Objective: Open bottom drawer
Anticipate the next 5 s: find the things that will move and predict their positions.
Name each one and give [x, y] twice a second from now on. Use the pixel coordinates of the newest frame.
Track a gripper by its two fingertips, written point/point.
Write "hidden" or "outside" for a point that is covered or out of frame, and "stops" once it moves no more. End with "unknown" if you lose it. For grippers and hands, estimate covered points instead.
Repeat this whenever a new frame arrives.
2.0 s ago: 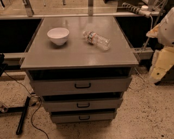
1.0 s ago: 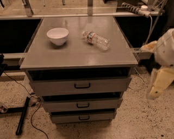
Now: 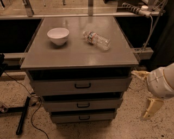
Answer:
robot gripper with yellow fingers: [132, 72]/[142, 119] [125, 79]/[135, 124] [122, 86]/[128, 127] [121, 92]/[124, 129] [120, 94]/[121, 129] [119, 97]/[119, 130] [119, 100]/[118, 132] [122, 106]/[119, 136] [120, 109]/[117, 138] [115, 110]/[114, 138] [111, 111]/[111, 138]

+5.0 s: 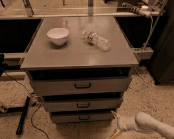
robot gripper with yellow fingers: [111, 111]/[111, 138] [109, 111]/[109, 137] [108, 110]/[107, 136] [106, 110]/[106, 134] [105, 109]/[105, 132] [106, 109]/[105, 132] [107, 109]/[105, 131] [106, 109]/[103, 129] [105, 109]/[102, 126] [105, 110]/[102, 122] [104, 111]/[102, 121]

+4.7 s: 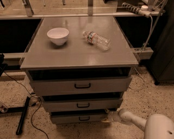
grey drawer with black handle: [84, 116] [84, 116] [84, 117] [84, 118] [84, 119] [84, 120] [84, 121] [84, 122] [84, 123] stops
robot gripper with yellow fingers: [105, 110]/[102, 121] [104, 111]/[102, 121] [103, 113]/[102, 121] [103, 114]/[102, 122] [103, 115]/[103, 124] [104, 117]/[103, 125] [104, 119]/[104, 127] [104, 122]/[104, 129] [104, 124]/[104, 130] [105, 126]/[104, 132] [105, 125]/[105, 134]

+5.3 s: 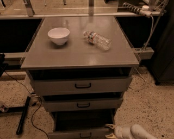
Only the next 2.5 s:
robot gripper with yellow fingers: [105, 125]/[105, 136] [106, 128]/[106, 135] [107, 130]/[107, 136] [108, 132]/[107, 138] [108, 132]/[108, 138] [109, 130]/[108, 138]

